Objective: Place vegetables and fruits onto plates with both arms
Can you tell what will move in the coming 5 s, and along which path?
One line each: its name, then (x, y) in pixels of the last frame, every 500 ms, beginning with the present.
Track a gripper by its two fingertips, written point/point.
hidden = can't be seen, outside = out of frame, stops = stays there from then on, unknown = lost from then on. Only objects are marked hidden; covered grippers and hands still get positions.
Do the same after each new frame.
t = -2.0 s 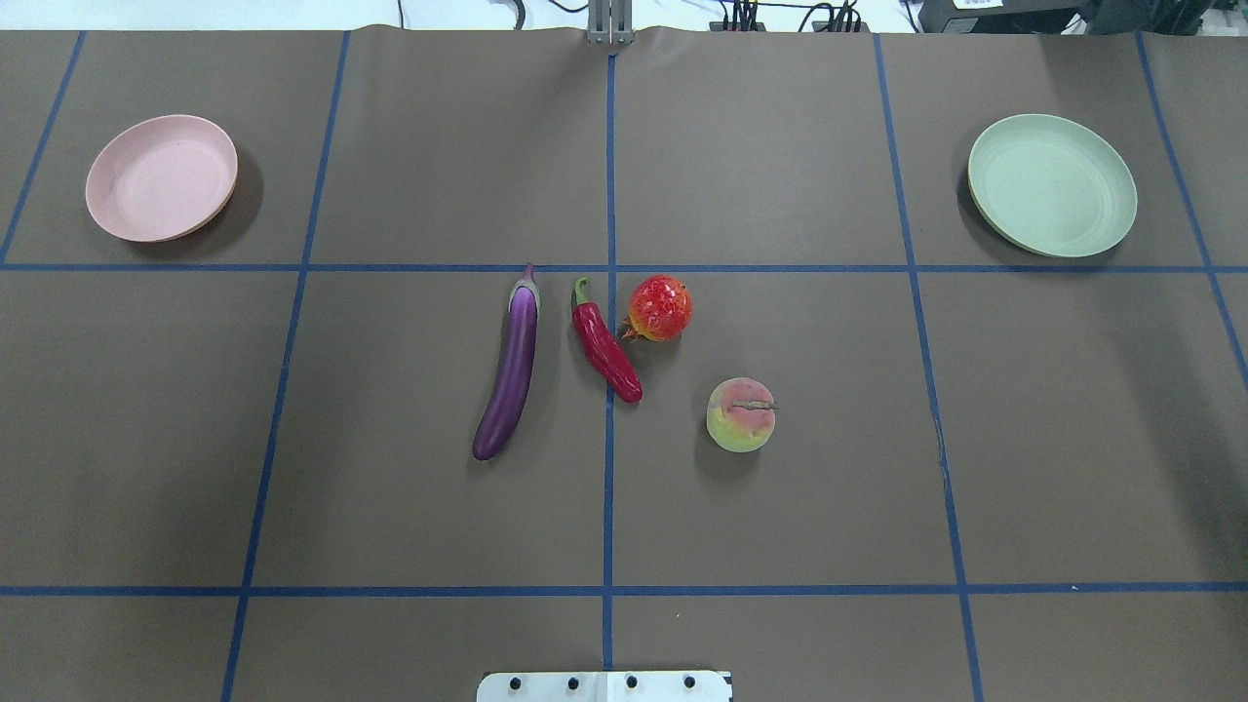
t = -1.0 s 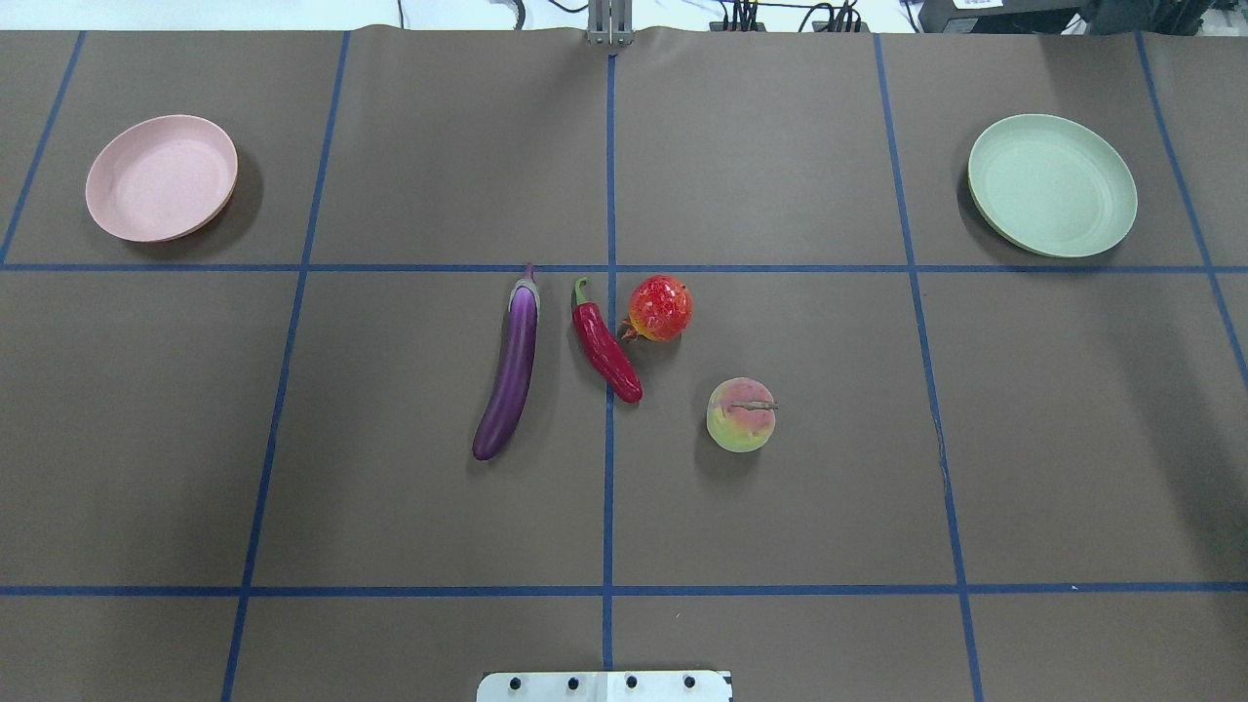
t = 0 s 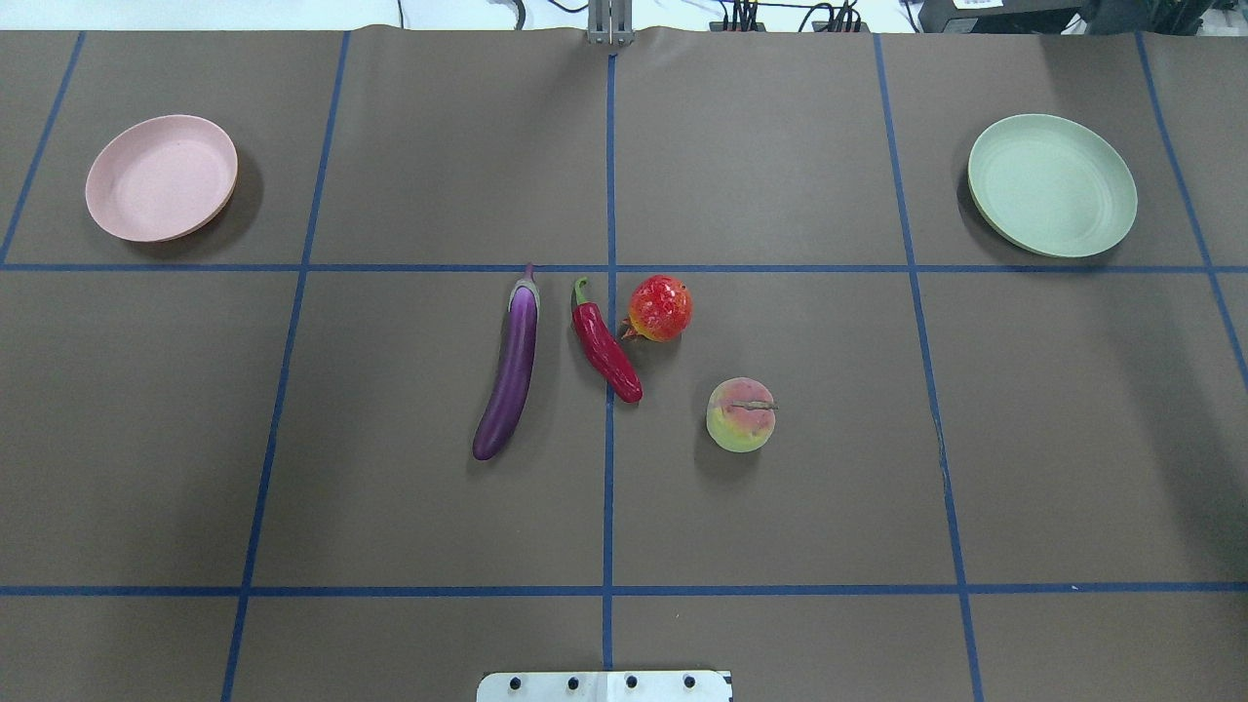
yellow-pink peach: (741, 415) (741, 415) (741, 415) (741, 415) (741, 415) (741, 415) (741, 415) (739, 413) (735, 409) (731, 406) (796, 312)
robot's left gripper: outside outside outside outside outside outside outside outside outside outside (28, 293)/(106, 282)
robot's right gripper: outside outside (1148, 269)/(1205, 269) (938, 267)/(1005, 278) (761, 329)/(831, 348) (719, 378)/(789, 399) (717, 393)/(787, 414) (707, 405)/(777, 427) (698, 401)/(767, 423) (703, 394)/(764, 414) (755, 305)/(812, 329)

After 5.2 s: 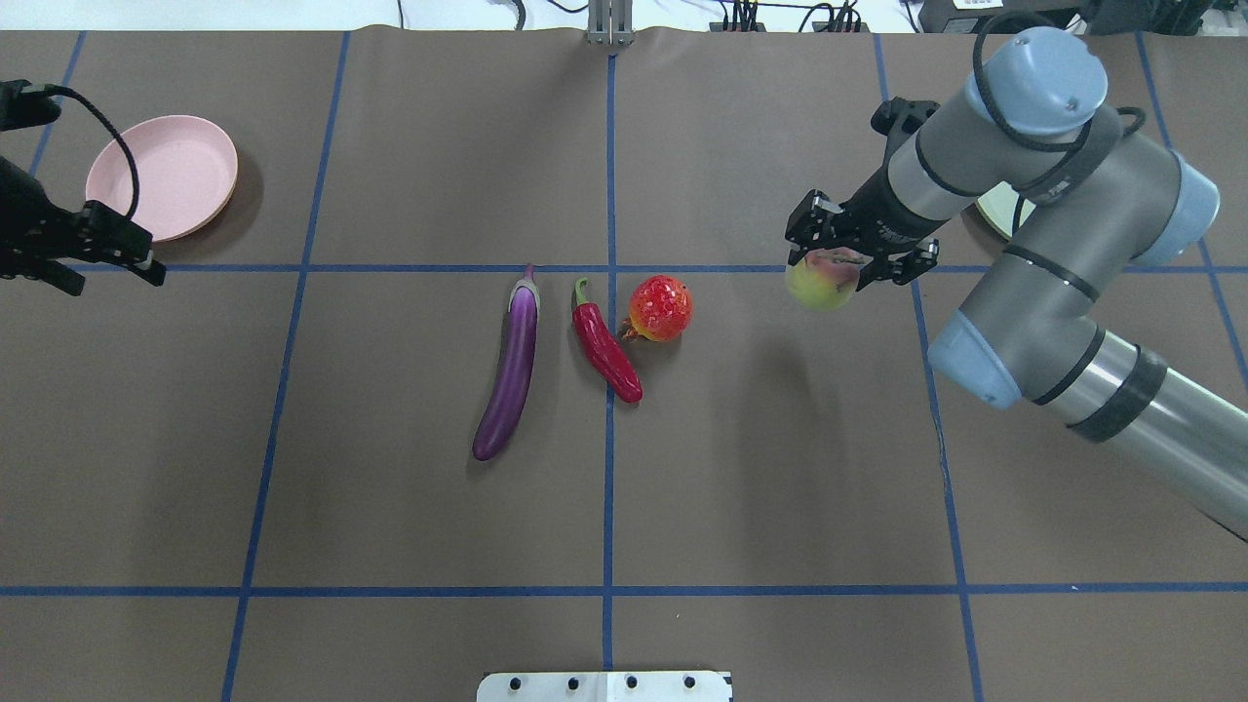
purple eggplant: (511, 371) (511, 371) (511, 371) (511, 371) (511, 371) (511, 371) (513, 371) (464, 324) (363, 239) (224, 148) (142, 128)
yellow-pink peach: (823, 273) (950, 214) (1048, 177) (1085, 188) (1110, 198) (1106, 206) stops
robot's left gripper: (85, 288)/(161, 279) (260, 298)/(335, 296) (426, 315)/(500, 320) (485, 342)/(556, 353) (491, 338)/(560, 349) (486, 345)/(554, 357) (502, 362)/(545, 370) (494, 324)/(524, 327) (355, 242)/(388, 238) (208, 151)/(237, 145) (119, 148)/(147, 142)
robot's right gripper: (795, 262)/(851, 284) (921, 188)/(977, 201) (1035, 171)/(1091, 173) (1078, 185)/(1136, 185) (1081, 196)/(1139, 195) (1073, 198)/(1143, 196) (1067, 164)/(1137, 162) (1026, 154)/(1095, 157) (907, 211)/(975, 220) (807, 278)/(877, 289) (762, 318)/(832, 328)

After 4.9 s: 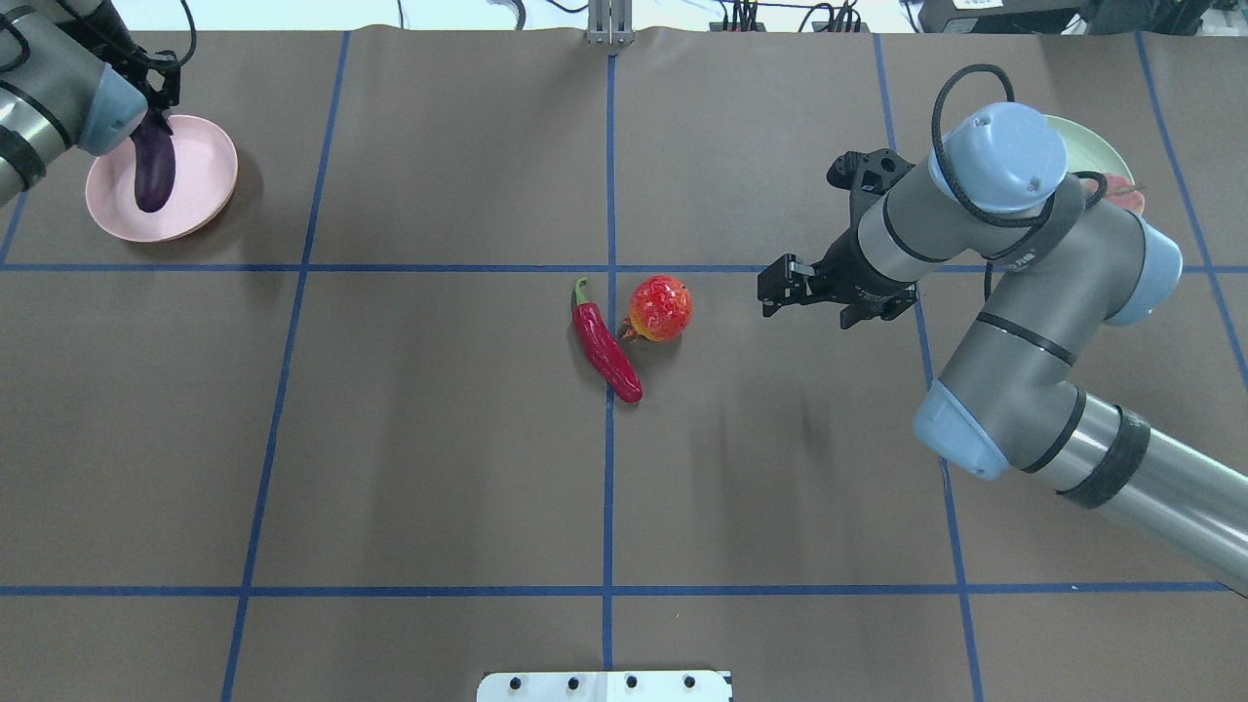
purple eggplant: (148, 123) (125, 142) (129, 153) (148, 160) stops
red pomegranate: (659, 308) (659, 308) (659, 308) (659, 308) (659, 308) (659, 308) (655, 306) (648, 302) (691, 251) (812, 178) (964, 111)
robot's left gripper: (139, 142)/(167, 136) (103, 160)/(131, 154) (97, 157)/(152, 146) (99, 133)/(173, 118) (105, 122)/(182, 107) (108, 122)/(184, 107) (107, 125)/(183, 110) (165, 128)/(241, 108) (321, 192)/(395, 166) (458, 265)/(531, 239) (540, 308)/(609, 284)
robot's right gripper: (769, 311)/(839, 321) (751, 332)/(822, 341) (720, 337)/(790, 349) (668, 312)/(734, 336) (638, 299)/(699, 331) (633, 291)/(691, 326) (626, 285)/(684, 322) (622, 288)/(674, 320) (654, 245)/(700, 276) (787, 150)/(836, 176) (948, 81)/(1003, 96)

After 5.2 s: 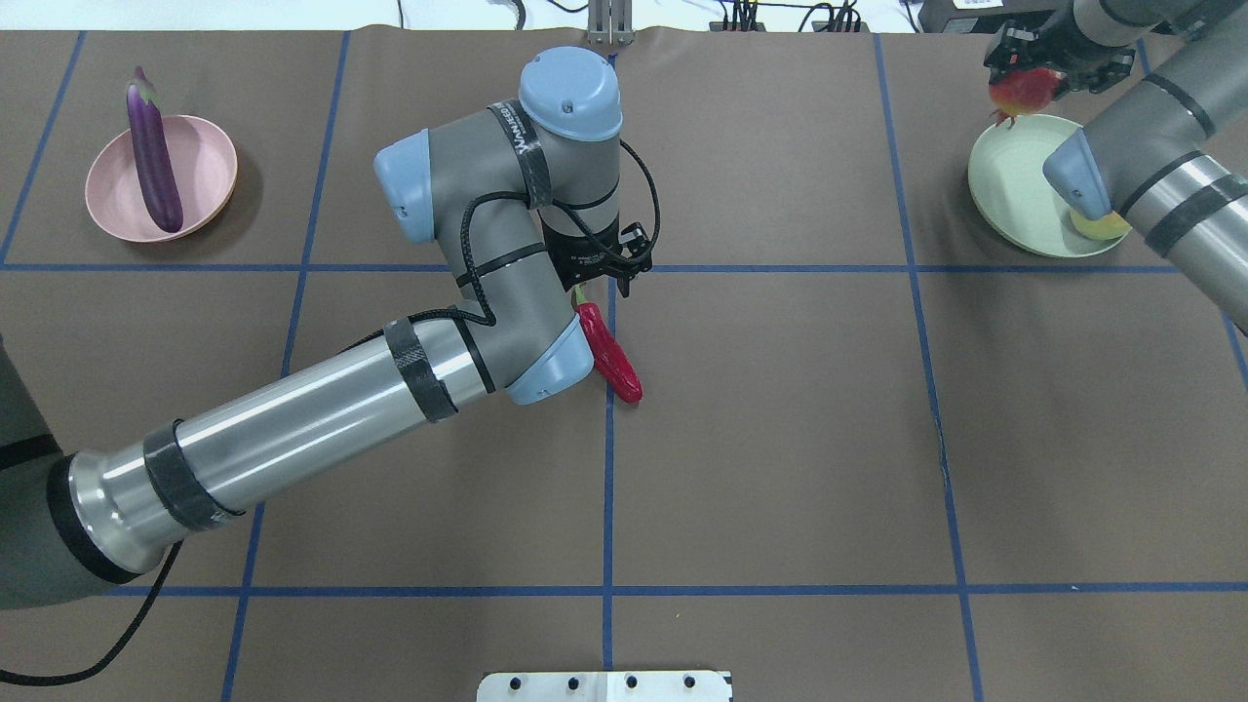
red chili pepper: (606, 347) (606, 347) (606, 347) (604, 351) (606, 330) (523, 210) (335, 126) (283, 135) (238, 147) (192, 159) (189, 161)
red pomegranate: (1024, 84) (1051, 130) (1061, 158) stops
robot's left gripper: (552, 316)/(620, 294) (562, 336)/(629, 315) (561, 351)/(627, 331) (573, 361)/(614, 349) (587, 340)/(611, 333) (515, 229)/(540, 220) (326, 138)/(351, 131) (184, 114)/(211, 107) (158, 139)/(183, 132) (173, 168)/(203, 160) (178, 150)/(247, 130)
robot's right gripper: (995, 85)/(1051, 98) (1033, 132)/(1090, 144) (1032, 160)/(1088, 171) (1029, 156)/(1099, 167) (1032, 129)/(1102, 141) (996, 144)/(1064, 156) (966, 204)/(1032, 212) (957, 245)/(1024, 254) (951, 259)/(1018, 267) (949, 260)/(1016, 268) (942, 253)/(1009, 261)

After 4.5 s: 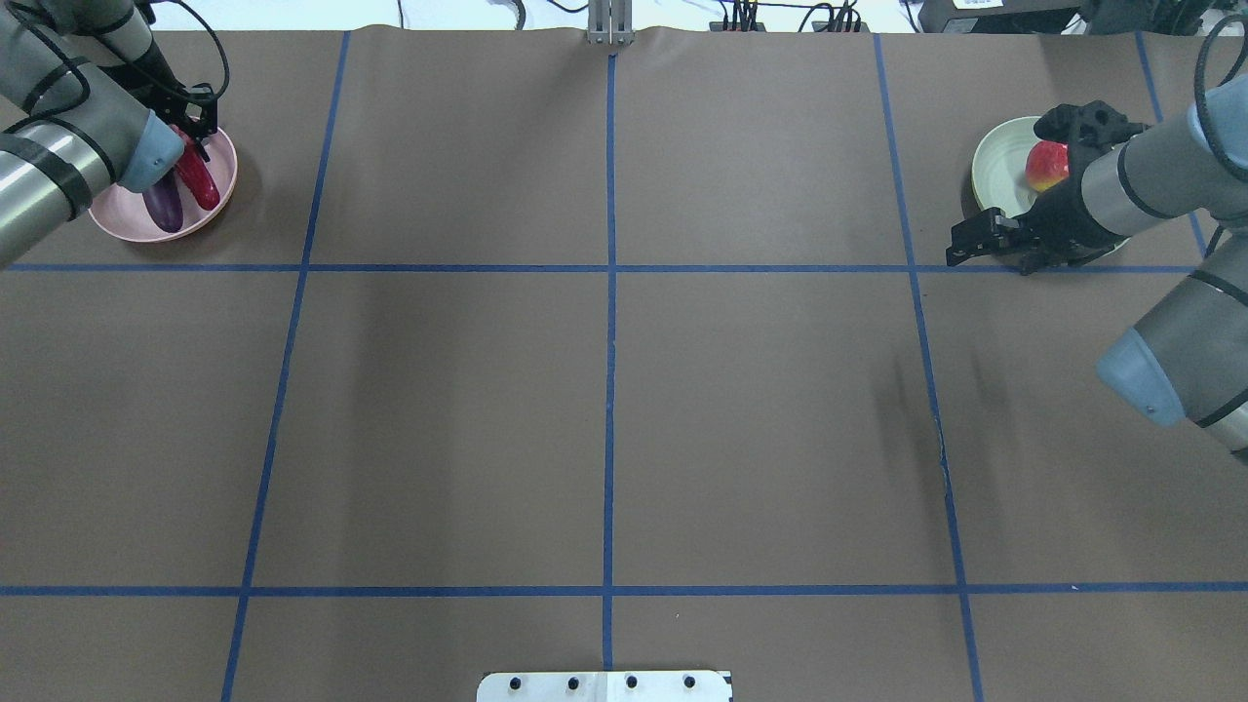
robot's left gripper: (173, 169)/(205, 160) (179, 148)/(249, 128) (158, 158)/(235, 135) (74, 208)/(157, 195) outside/(17, 242) outside outside outside outside outside outside
robot's right gripper: (949, 260)/(1016, 268) (942, 252)/(1009, 260) (969, 255)/(1038, 263) (1057, 253)/(1126, 261) (1184, 264)/outside outside outside outside outside stops

